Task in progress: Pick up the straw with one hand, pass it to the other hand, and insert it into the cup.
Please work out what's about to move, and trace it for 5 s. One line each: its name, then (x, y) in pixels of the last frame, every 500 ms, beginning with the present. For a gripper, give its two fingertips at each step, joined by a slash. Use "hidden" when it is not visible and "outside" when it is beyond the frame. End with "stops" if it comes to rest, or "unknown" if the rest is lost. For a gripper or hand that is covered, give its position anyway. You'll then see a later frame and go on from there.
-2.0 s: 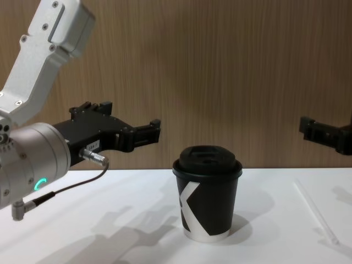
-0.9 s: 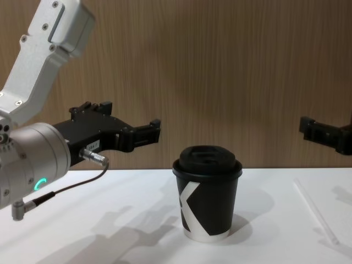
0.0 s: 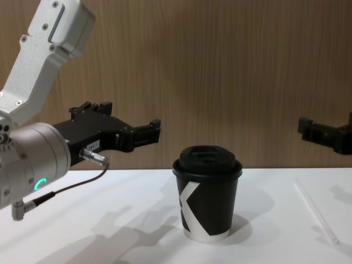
right gripper: (302, 125)/(351, 118) (292, 131)/(342, 126) (288, 137)/(337, 134) (282, 153)/(330, 148) (280, 169)/(328, 164) (285, 180)/(333, 174) (289, 190)/(338, 183) (292, 199)/(342, 193) (291, 205)/(342, 201) (291, 209)/(341, 206) (291, 214)/(341, 210)

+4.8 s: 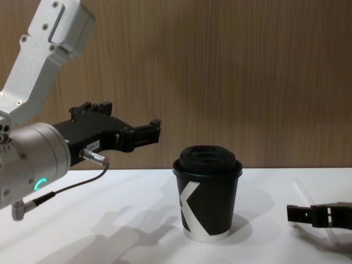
white straw: (316, 211) (316, 211) (316, 211) (313, 210) (302, 205) (305, 198) (312, 167) (319, 125) (320, 78) (317, 47) (318, 38)
right gripper: (290, 212)/(341, 208) (291, 216)/(342, 212) (297, 217)/(339, 215) (308, 217)/(330, 216) (316, 217)/(320, 217) (318, 211)/(322, 211) (327, 183)/(331, 182) (337, 146)/(341, 145) (341, 107)/(346, 104) (338, 74)/(343, 70) (328, 51)/(333, 47)

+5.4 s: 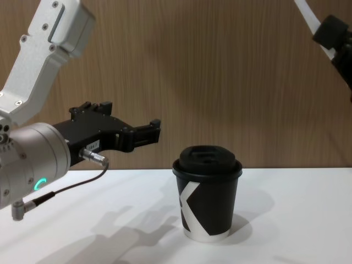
left gripper: (157, 127)/(108, 108) (161, 119)/(112, 100) (164, 111)/(117, 93) (187, 83)/(141, 72) (209, 56)/(166, 50) (225, 33)/(186, 31) (231, 16)/(199, 16) (238, 0)/(212, 0) (244, 0)/(221, 0) (251, 0)/(231, 0) (258, 0)/(240, 0)

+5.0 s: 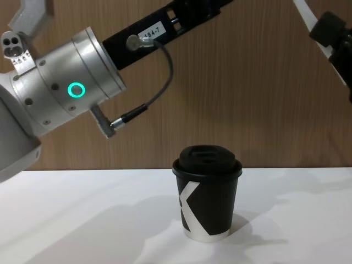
white straw: (317, 30) (316, 30) (316, 30) (315, 30) (313, 30) (312, 30) (311, 30) (311, 30) (306, 33) (297, 39) (288, 44)
left gripper: (258, 0)/(240, 0) (261, 0)/(246, 0) (265, 0)/(251, 0) (268, 0)/(256, 0) (267, 0)/(260, 0) (266, 0)/(263, 0) (267, 0)/(264, 0) (268, 0)/(265, 0) (269, 0)/(266, 0) (271, 0)/(268, 0) (273, 0)/(270, 0)
right gripper: (318, 29)/(323, 24) (318, 29)/(323, 24) (318, 30)/(323, 25) (318, 30)/(323, 25) (318, 30)/(323, 25) (317, 30)/(322, 25) (317, 30)/(322, 25) (317, 30)/(322, 25) (312, 32)/(325, 21) (304, 35)/(328, 15) (295, 38)/(332, 8)

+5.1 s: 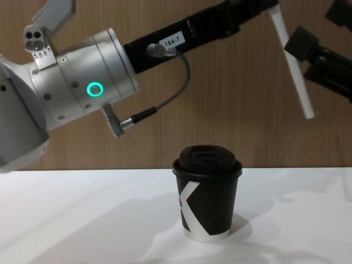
white straw: (287, 45) (249, 60) (219, 58) (209, 59) (206, 64) (205, 71) (205, 74) (207, 75) (210, 76) (211, 77) (210, 80)
left gripper: (273, 0)/(270, 0) (246, 24)/(242, 22) (220, 27)/(217, 25) (212, 28)/(208, 26) (208, 35)/(204, 33) (207, 46)/(203, 44) (207, 52)/(203, 50) (209, 54)/(205, 51) (212, 54)/(208, 52) (213, 55)/(209, 53) (212, 59)/(208, 56)

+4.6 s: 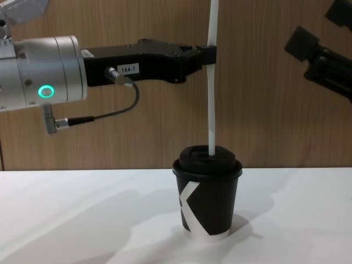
white straw: (211, 78) (210, 80) (207, 84) (209, 85) (212, 86) (210, 122) (215, 142) (219, 146) stops
left gripper: (213, 56)/(210, 53) (212, 59)/(208, 57) (210, 65)/(206, 63) (211, 66)/(207, 64) (215, 67)/(211, 65) (226, 71)/(211, 62) (235, 74)/(206, 60) (227, 70)/(191, 53) (209, 61)/(169, 44) (191, 52)/(148, 35) (166, 61)/(120, 43)

